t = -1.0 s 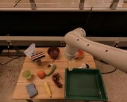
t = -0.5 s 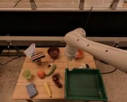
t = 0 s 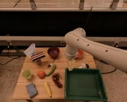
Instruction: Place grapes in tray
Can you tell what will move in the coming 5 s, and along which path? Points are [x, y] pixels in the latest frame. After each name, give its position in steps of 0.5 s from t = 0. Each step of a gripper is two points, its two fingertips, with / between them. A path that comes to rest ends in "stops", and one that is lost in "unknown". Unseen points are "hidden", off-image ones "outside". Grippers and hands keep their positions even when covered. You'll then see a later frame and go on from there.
robot's right gripper: [68, 69]/[62, 56] [68, 69]/[62, 56] [68, 69]/[62, 56] [68, 69]/[62, 56] [64, 70]/[57, 58] [57, 74]/[48, 63] [56, 77]/[48, 67] [58, 80]/[49, 70] [59, 82]/[49, 73] [59, 84]/[50, 74] [58, 84]/[51, 77]

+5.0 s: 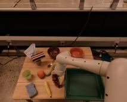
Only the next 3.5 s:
bunch of dark red grapes: [57, 81] [55, 82] [55, 82] [58, 78] [61, 73] [65, 70] [71, 74] [73, 80]
robot's right gripper: [58, 84]/[51, 77] [55, 82]/[53, 80] [54, 81]/[53, 80] [52, 75]/[52, 74] [55, 68]/[55, 67] [65, 68]/[64, 67] [73, 75]/[69, 69] [77, 84]/[69, 71]

